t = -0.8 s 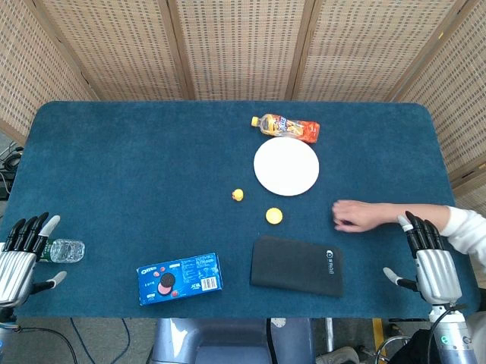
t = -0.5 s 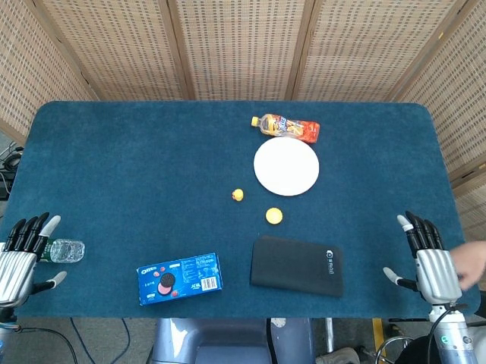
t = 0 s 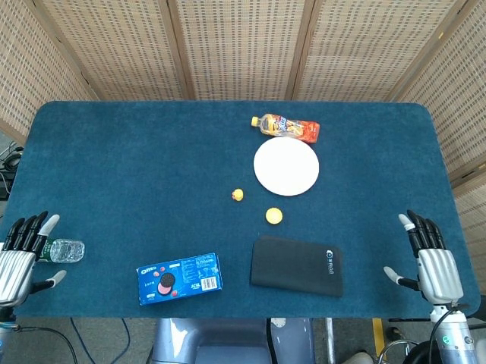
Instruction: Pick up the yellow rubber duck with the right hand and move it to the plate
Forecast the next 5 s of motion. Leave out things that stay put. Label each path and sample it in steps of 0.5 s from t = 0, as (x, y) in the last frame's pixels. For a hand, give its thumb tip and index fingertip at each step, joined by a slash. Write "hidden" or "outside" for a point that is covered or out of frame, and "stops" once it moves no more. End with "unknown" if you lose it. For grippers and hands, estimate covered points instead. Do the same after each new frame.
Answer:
left robot hand: (65, 271)/(58, 216) (65, 271)/(56, 215) (63, 268)/(54, 211) (59, 264)/(48, 209) (58, 263)/(48, 209) (59, 264)/(50, 209) (59, 264)/(50, 209) (60, 265)/(51, 210) (61, 265)/(52, 211) (59, 265)/(51, 211) (57, 265)/(48, 211)
right robot hand: (385, 268)/(399, 215) (375, 256)/(384, 212) (310, 214)/(308, 174) (258, 204)/(251, 169) (242, 205)/(234, 177) (238, 204)/(233, 181) (239, 204)/(234, 184) (242, 203)/(238, 187) (239, 204)/(235, 190) (235, 201)/(231, 187) (247, 204)/(242, 188)

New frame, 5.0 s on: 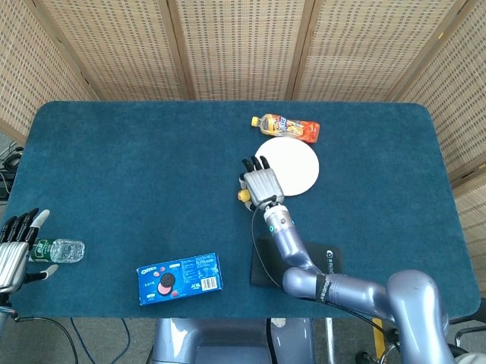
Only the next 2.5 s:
yellow rubber duck: (244, 196) (264, 211) (270, 215) stops
right robot hand: (247, 204)/(242, 188) (267, 219)/(263, 203) (273, 223)/(270, 207) (278, 224)/(274, 207) stops

